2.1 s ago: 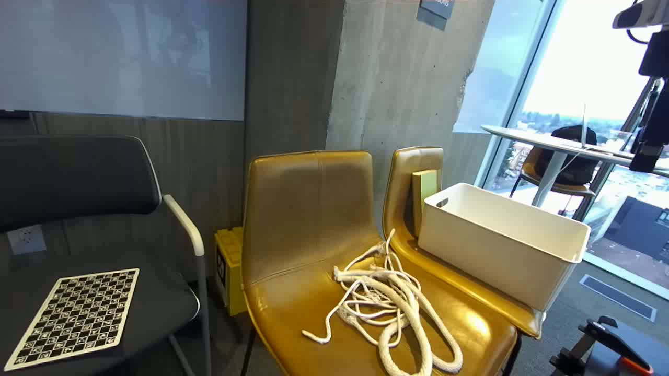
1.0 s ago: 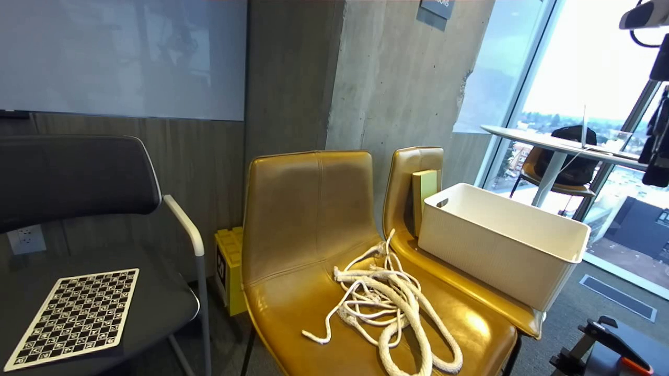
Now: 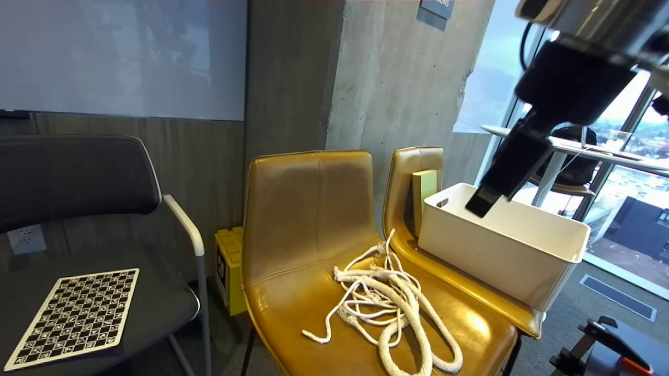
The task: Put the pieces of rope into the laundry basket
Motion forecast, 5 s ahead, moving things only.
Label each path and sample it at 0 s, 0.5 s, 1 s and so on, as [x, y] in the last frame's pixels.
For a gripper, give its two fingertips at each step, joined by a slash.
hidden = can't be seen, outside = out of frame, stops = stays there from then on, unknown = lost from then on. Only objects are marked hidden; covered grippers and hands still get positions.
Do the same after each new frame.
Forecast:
thick white rope: [406, 317] [406, 317] [406, 317] [406, 317] [406, 317] [409, 313] [412, 308] [421, 239] [447, 166] [493, 122] [528, 116]
thin white rope: [368, 295] [368, 295] [368, 295] [368, 296] [368, 297] [369, 296] [369, 296] [384, 253] [405, 231] [432, 216] [445, 225]
gripper: [489, 181]/[473, 210] [419, 258]/[401, 295] [392, 267]/[375, 299] [391, 264]/[375, 292] [392, 277]/[379, 304] [384, 286]/[379, 298] [397, 264]/[397, 264] [419, 199]/[419, 199] [455, 121]/[455, 121] [513, 51]/[513, 51] [559, 44]/[559, 44]

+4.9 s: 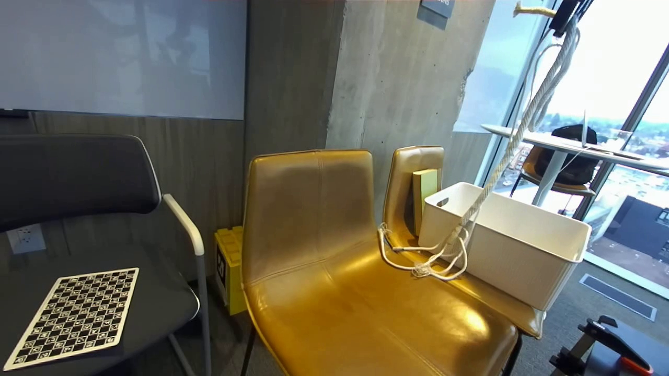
thick white rope: [526, 115] [540, 121] [525, 146] [508, 172] [501, 197] [505, 231] stops
thin white rope: [444, 225] [447, 228] [446, 236] [444, 245] [442, 251] [435, 258] stops
gripper: [556, 41]/[556, 41] [569, 50]/[569, 50] [527, 81]/[527, 81] [516, 130]/[516, 130] [511, 157]/[511, 158] [511, 156]/[511, 165] [499, 146]/[503, 163] [482, 156]/[499, 181] [455, 180]/[487, 210] [437, 218]/[473, 241] [432, 235]/[465, 249]

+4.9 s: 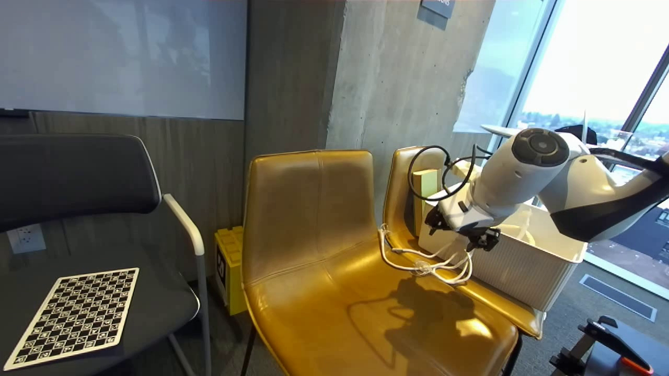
thin white rope: [435, 258] [435, 258] [434, 260] [433, 261] [424, 260] [432, 235] [451, 195] [492, 170] [532, 144] [536, 143] [538, 172]
gripper: [432, 231]/[465, 246] [442, 250]/[475, 262] [448, 254]/[481, 266] [451, 267]/[471, 275] [447, 261]/[449, 262] [435, 211]/[436, 212] [471, 139]/[472, 140] [529, 106]/[529, 107] [565, 56]/[565, 57] [562, 65]/[562, 66] [556, 118]/[557, 119]

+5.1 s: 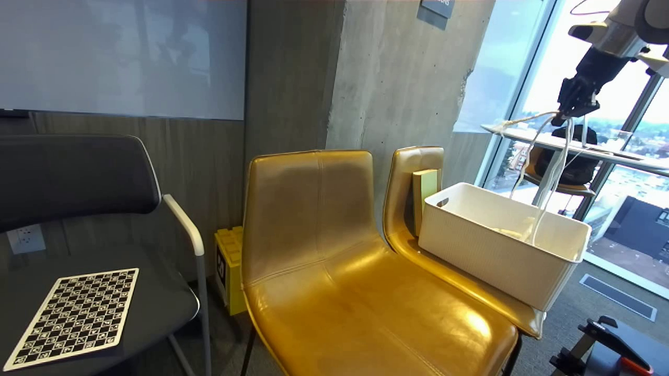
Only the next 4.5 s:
thin white rope: [538, 175] [536, 167] [533, 159] [531, 172] [523, 184] [519, 209] [514, 236] stops
gripper: [556, 124]/[556, 124] [559, 106]/[560, 107] [559, 94]/[560, 95] [552, 116]/[553, 117] [537, 134]/[537, 135] [533, 163]/[537, 169] [527, 160]/[538, 175] [543, 152]/[568, 161] [561, 158]/[599, 167] [562, 153]/[601, 164]

